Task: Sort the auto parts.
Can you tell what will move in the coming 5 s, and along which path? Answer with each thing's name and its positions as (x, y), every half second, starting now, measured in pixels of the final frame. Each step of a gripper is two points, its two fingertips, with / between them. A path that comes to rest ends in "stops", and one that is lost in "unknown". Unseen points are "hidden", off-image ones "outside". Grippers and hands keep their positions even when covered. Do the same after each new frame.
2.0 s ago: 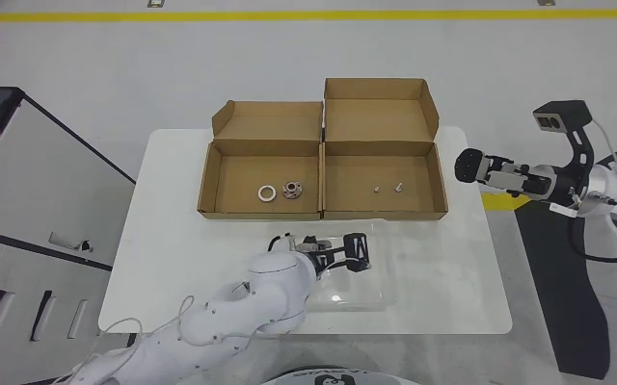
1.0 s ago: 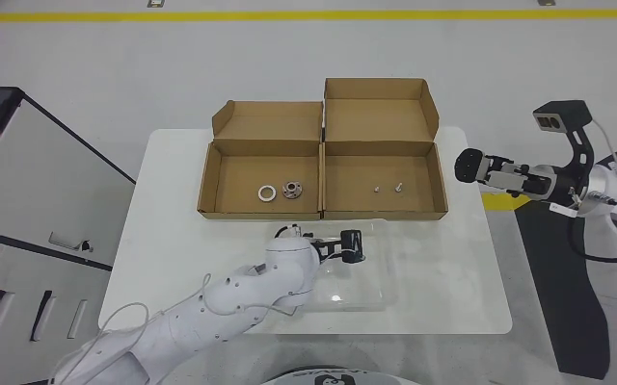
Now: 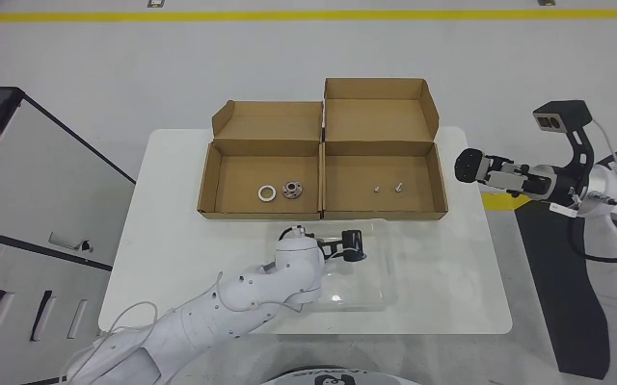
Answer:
silver metal ring: hidden hidden hidden hidden hidden hidden hidden hidden hidden (322, 256) (336, 242)
robot's left gripper: (312, 242)/(313, 257) (312, 244)/(314, 261) (312, 241)/(314, 268) (313, 241)/(316, 275) (313, 246)/(315, 271) (312, 250)/(314, 270) (313, 252)/(314, 267) (313, 255)/(314, 266) (313, 260)/(313, 261) (323, 249)/(323, 250) (338, 229)/(339, 230)

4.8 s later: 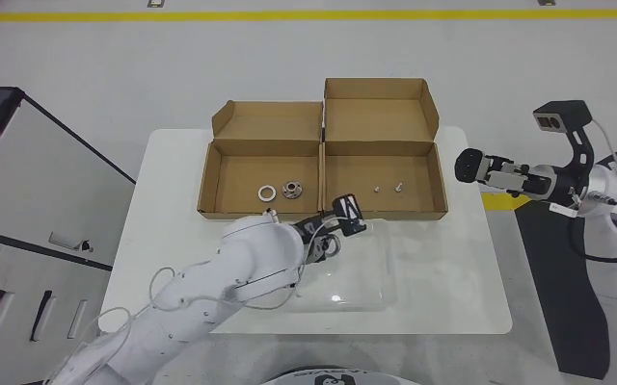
silver metal ring: (329, 245) (348, 236) (343, 226) (312, 227) (273, 226) (227, 230) (227, 243) (229, 238) (209, 221) (186, 212) (191, 217)
robot's left gripper: (326, 236)/(326, 237) (354, 222)/(355, 223) (349, 216)/(350, 217) (322, 214)/(322, 215) (285, 209)/(284, 210) (248, 211)/(247, 213) (228, 222)/(227, 224) (277, 222)/(276, 223) (225, 203)/(224, 204) (198, 192)/(196, 194) (239, 204)/(237, 205)

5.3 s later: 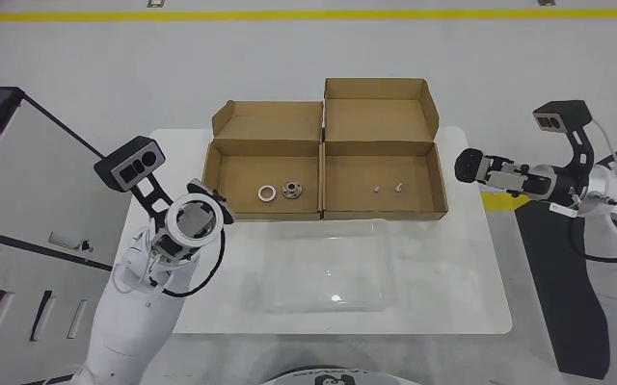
silver metal ring: (195, 220) (196, 222) (194, 210) (226, 184) (282, 149) (297, 126) (279, 123) (255, 139) (241, 157) (238, 170) (238, 180)
robot's left gripper: (211, 200)/(209, 202) (212, 201)/(210, 203) (212, 201)/(210, 203) (242, 136)/(241, 137) (289, 137)/(290, 137) (293, 118)/(294, 118) (271, 120)/(272, 121) (246, 137)/(247, 138) (233, 155)/(233, 156) (230, 168)/(231, 168) (228, 178)/(229, 179)

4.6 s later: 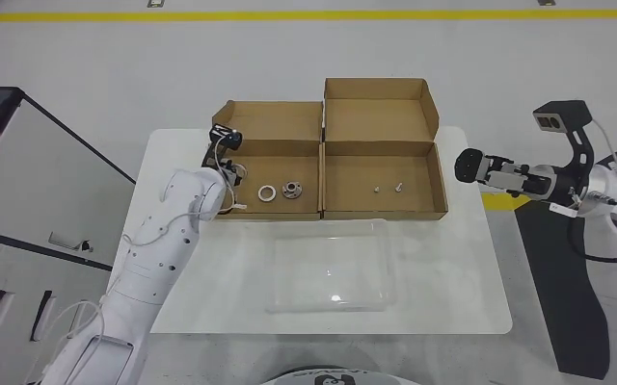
silver metal ring: (237, 172) (238, 183) (240, 189) (244, 190) stops
robot's left gripper: (230, 171)/(231, 171) (229, 181)/(230, 182) (230, 188)/(230, 189) (233, 187)/(234, 188) (214, 176)/(257, 194) (222, 165)/(269, 185) (247, 151)/(292, 177) (262, 145)/(299, 189) (250, 145)/(283, 205) (244, 152)/(270, 227) (244, 153)/(269, 230)

